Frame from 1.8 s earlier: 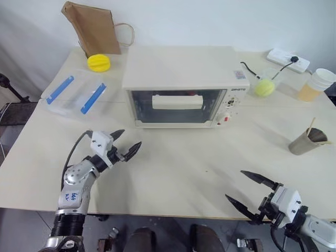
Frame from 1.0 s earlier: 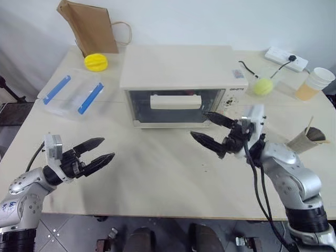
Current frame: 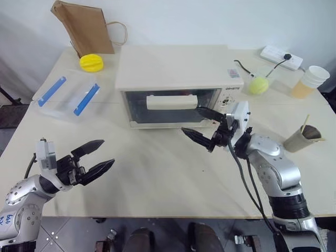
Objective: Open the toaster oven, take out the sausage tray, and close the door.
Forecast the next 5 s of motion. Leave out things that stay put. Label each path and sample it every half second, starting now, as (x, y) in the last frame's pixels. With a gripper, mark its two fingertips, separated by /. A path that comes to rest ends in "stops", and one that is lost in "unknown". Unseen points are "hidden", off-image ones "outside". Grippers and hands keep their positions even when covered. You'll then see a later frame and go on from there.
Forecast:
glass toaster oven door: (171, 107) (171, 114) (171, 120) (174, 131) (172, 144) (170, 147) (167, 149) (165, 148) (163, 147) stops
metal baking tray: hidden (169, 90) (169, 90) (173, 90) (171, 90) (168, 90) (165, 90) (164, 90) (162, 89) (161, 92) (161, 105)
red sausage: hidden (182, 90) (182, 90) (185, 90) (184, 90) (180, 89) (178, 89) (176, 89) (175, 89) (173, 92) (174, 107)
brown paper bag: (86, 29) (84, 29) (83, 28) (88, 28) (89, 31) (84, 30) (80, 30) (78, 30) (76, 28) stops
left gripper: (104, 140)/(115, 160) (101, 136)/(112, 153) (116, 101)/(120, 106) (133, 117)/(135, 120) (147, 142)/(148, 144) (131, 136)/(136, 145) (119, 132)/(130, 147) (117, 124)/(133, 142) (120, 104)/(135, 123) (121, 88)/(135, 106) (128, 90)/(140, 105)
right gripper: (195, 108)/(181, 128) (194, 119)/(180, 144) (193, 125)/(182, 154) (220, 144)/(208, 169) (261, 137)/(243, 160) (212, 110)/(196, 135) (181, 94)/(166, 115) (172, 94)/(162, 104) (162, 95)/(160, 99) (159, 99)/(158, 102) (157, 119)/(158, 123)

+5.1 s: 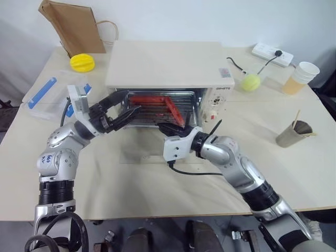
glass toaster oven door: (162, 146) (169, 145) (169, 144) (168, 144) (168, 144) (167, 144) (163, 145) (163, 144) (163, 144) (166, 133) (169, 110)
metal baking tray: (162, 109) (170, 117) (173, 128) (171, 126) (171, 127) (162, 127) (121, 146) (81, 150) (54, 149) (60, 148) (64, 148)
red sausage: (174, 111) (184, 118) (187, 127) (184, 125) (183, 125) (177, 124) (140, 135) (95, 135) (61, 131) (68, 131) (73, 131)
red sausage: (148, 99) (156, 107) (158, 119) (154, 118) (153, 118) (151, 124) (111, 143) (74, 151) (48, 153) (54, 152) (58, 151)
brown paper bag: (76, 28) (88, 27) (88, 28) (88, 28) (88, 28) (87, 28) (81, 31) (81, 32) (81, 34) (85, 51) (87, 53)
left gripper: (129, 91)/(142, 106) (133, 93)/(145, 107) (130, 122)/(130, 125) (147, 127)/(145, 131) (151, 130)/(150, 133) (146, 131)/(145, 134) (106, 153)/(106, 156) (72, 161)/(73, 164) (52, 163)/(54, 165) (57, 161)/(59, 164) (60, 161)/(62, 163)
right gripper: (157, 124)/(158, 128) (167, 132)/(169, 135) (172, 141)/(173, 145) (170, 140)/(172, 144) (170, 140)/(171, 144) (174, 135)/(173, 146) (210, 138)/(203, 162) (216, 142)/(211, 158) (209, 148)/(209, 150) (199, 143)/(199, 145) (202, 115)/(201, 117)

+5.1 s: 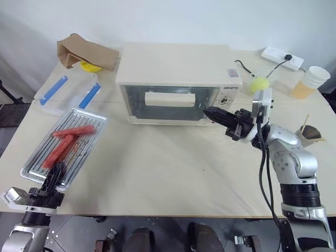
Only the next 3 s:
glass toaster oven door: (169, 105) (172, 104) (172, 104) (182, 105) (190, 105) (184, 105) (175, 104)
metal baking tray: (65, 148) (101, 163) (149, 165) (173, 166) (190, 171) (185, 174) (178, 174)
red sausage: (74, 131) (116, 143) (168, 152) (195, 158) (213, 167) (208, 171) (201, 170)
red sausage: (58, 151) (92, 160) (138, 157) (165, 153) (184, 153) (180, 157) (173, 157)
brown paper bag: (88, 53) (89, 52) (91, 52) (106, 54) (117, 56) (107, 54) (96, 54)
left gripper: (61, 161)/(63, 163) (90, 172)/(91, 175) (131, 169)/(130, 172) (156, 166)/(154, 169) (172, 166)/(171, 168) (163, 167)/(163, 171) (132, 164)/(139, 173)
right gripper: (203, 108)/(203, 110) (224, 137)/(217, 159) (242, 154)/(234, 182) (252, 160)/(239, 189) (256, 162)/(241, 191) (255, 158)/(239, 187) (253, 161)/(239, 189)

